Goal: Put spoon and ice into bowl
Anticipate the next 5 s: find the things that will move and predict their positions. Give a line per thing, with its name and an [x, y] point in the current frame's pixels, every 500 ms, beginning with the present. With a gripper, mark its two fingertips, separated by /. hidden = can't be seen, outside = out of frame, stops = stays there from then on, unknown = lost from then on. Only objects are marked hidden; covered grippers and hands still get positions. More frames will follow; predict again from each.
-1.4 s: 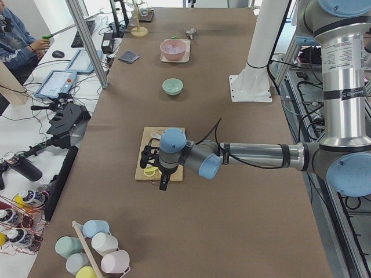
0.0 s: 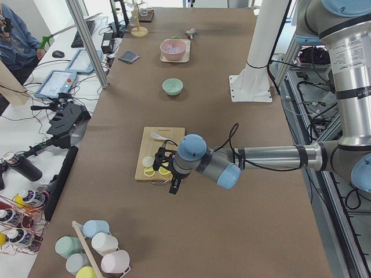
white spoon: [162, 138] [162, 138] [162, 138] [162, 138] [162, 138] [162, 138] [162, 139] [162, 138] [164, 112] [167, 95] [170, 93]
left gripper: [172, 194]/[173, 192] [168, 183]/[170, 181] [165, 172]/[166, 170] [158, 156]/[159, 153] [155, 135]/[155, 131] [158, 139]/[156, 136] [160, 141]/[158, 138] [162, 141]/[161, 138] [165, 116]/[164, 113] [167, 98]/[167, 95] [169, 96]/[169, 93]
right gripper: [193, 8]/[192, 7] [192, 8]/[191, 7] [191, 8]/[189, 7] [188, 9]/[186, 8] [182, 15]/[178, 11] [178, 23]/[175, 20] [178, 27]/[175, 24] [178, 30]/[175, 27] [177, 35]/[174, 31] [176, 39]/[173, 36] [176, 43]/[173, 40]

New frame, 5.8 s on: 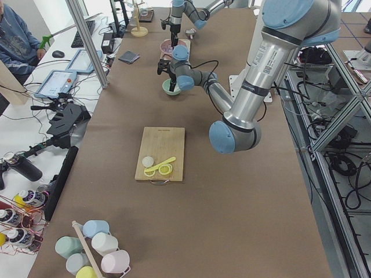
clear ice cube: [173, 50] [173, 50] [173, 50] [173, 49] [173, 49] [172, 49] [174, 58] [177, 68] [179, 76] hidden hidden
left gripper: [172, 92]/[172, 89] [172, 94]/[172, 91] [173, 96]/[173, 92] [172, 96]/[172, 92] [170, 96]/[171, 93] [169, 97]/[169, 94] [163, 108]/[163, 106] [160, 115]/[160, 112] [158, 118]/[159, 116] [158, 125]/[159, 123] [157, 145]/[158, 143]
right gripper: [176, 48]/[173, 46] [175, 50]/[172, 48] [174, 52]/[171, 49] [174, 50]/[171, 48] [174, 49]/[171, 47] [174, 49]/[171, 47] [176, 58]/[173, 56] [178, 68]/[176, 66] [180, 76]/[178, 74] [179, 66]/[176, 62] [179, 38]/[176, 34]

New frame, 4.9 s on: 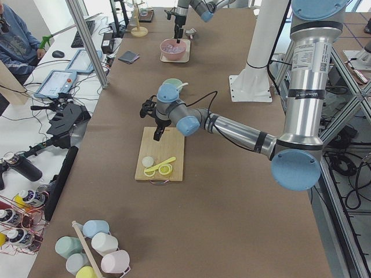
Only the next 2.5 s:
left gripper: [156, 141]/[157, 138] [160, 166]/[162, 164] [166, 178]/[167, 176] [171, 188]/[172, 185] [176, 197]/[177, 195] [179, 200]/[179, 198]
right gripper: [179, 43]/[175, 39] [183, 15]/[180, 12] [185, 9]/[182, 7] [186, 7]/[183, 6] [187, 5]/[185, 5] [185, 2]/[184, 1]

